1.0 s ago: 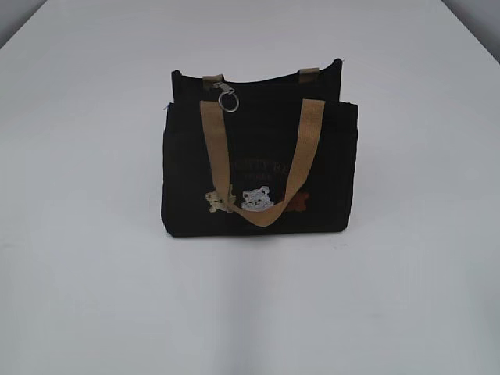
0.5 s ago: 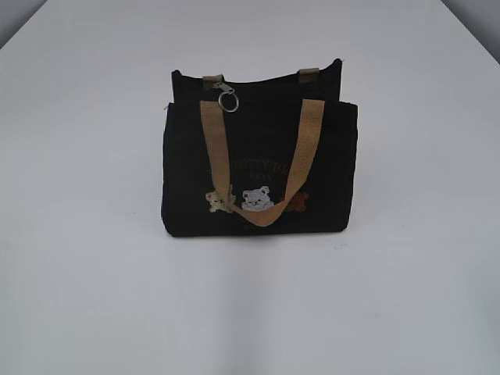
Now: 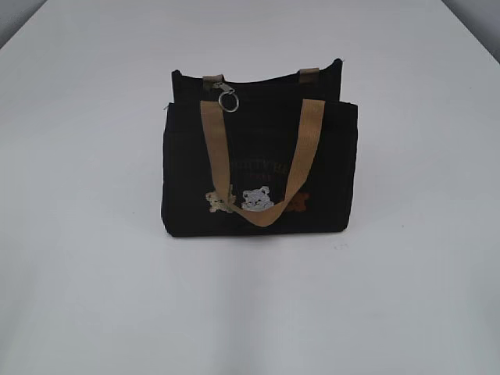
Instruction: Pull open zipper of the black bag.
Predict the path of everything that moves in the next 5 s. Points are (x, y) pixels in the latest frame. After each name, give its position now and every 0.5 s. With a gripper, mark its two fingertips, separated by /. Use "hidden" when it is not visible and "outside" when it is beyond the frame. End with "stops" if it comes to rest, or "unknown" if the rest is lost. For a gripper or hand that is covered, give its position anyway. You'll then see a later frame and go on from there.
metal zipper pull with ring: (227, 97) (227, 97) (227, 97) (227, 97) (228, 97) (227, 98) (225, 98) (223, 98) (265, 95) (330, 91) (322, 93)
robot's left gripper: outside (31, 127)/(51, 143) (136, 144)/(150, 168) (189, 140)/(193, 147) (192, 142)/(193, 146) (192, 144)/(194, 147) (192, 144)/(194, 147) (192, 144)/(193, 147) (192, 144)/(193, 147) (188, 144)/(191, 148) (124, 166)/(139, 168)
robot's right gripper: outside outside outside outside (327, 71)/(343, 74) (215, 60)/(231, 70) (223, 78)/(240, 85) (205, 91)/(220, 97) (254, 86)/(254, 86) (311, 87)/(319, 91) (413, 121)/(442, 120)

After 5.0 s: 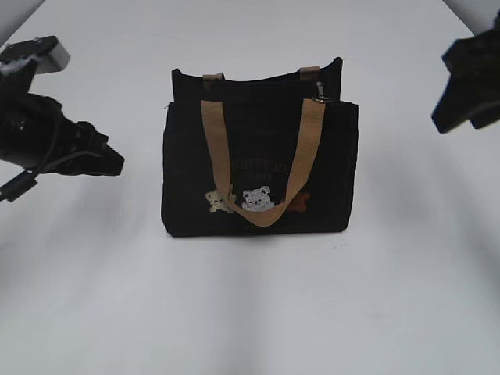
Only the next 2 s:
robot's left gripper: (116, 167)/(130, 169) (12, 194)/(31, 196) outside stops
robot's right gripper: (428, 125)/(459, 123) outside outside stops

